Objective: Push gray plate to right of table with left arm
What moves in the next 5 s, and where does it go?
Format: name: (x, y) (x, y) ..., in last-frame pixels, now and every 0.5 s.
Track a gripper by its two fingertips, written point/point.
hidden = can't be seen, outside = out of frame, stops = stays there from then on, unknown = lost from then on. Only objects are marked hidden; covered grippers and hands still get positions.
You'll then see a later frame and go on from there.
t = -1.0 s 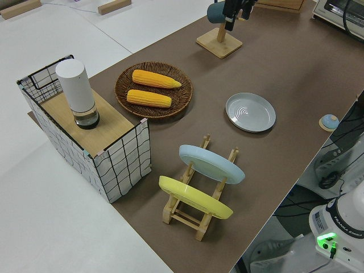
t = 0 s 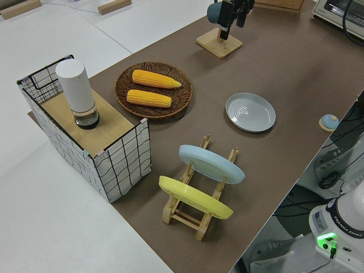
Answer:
gray plate: (251, 113) (251, 113) (251, 113) (251, 113) (251, 113) (250, 112) (249, 112) (253, 106) (263, 94) (277, 79) (283, 72)
black robot gripper: (224, 39)/(240, 27) (229, 88)/(244, 75) (232, 122)/(246, 108) (230, 133)/(244, 118) (231, 137)/(242, 125) (234, 134)/(240, 126) (236, 130)/(240, 125) (244, 123)/(247, 120) (259, 111)/(262, 108) (276, 96)/(279, 93) (285, 89)/(288, 84)

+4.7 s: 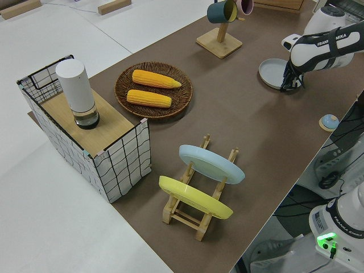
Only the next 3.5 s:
gray plate: (281, 75) (284, 71) (288, 67) (291, 64) stops
black robot gripper: (282, 91)/(284, 88) (286, 88)/(290, 82) (289, 84)/(295, 76) (292, 81)/(299, 69) (275, 69)/(285, 57) (258, 58)/(271, 45) (244, 49)/(259, 36) (237, 46)/(254, 32)

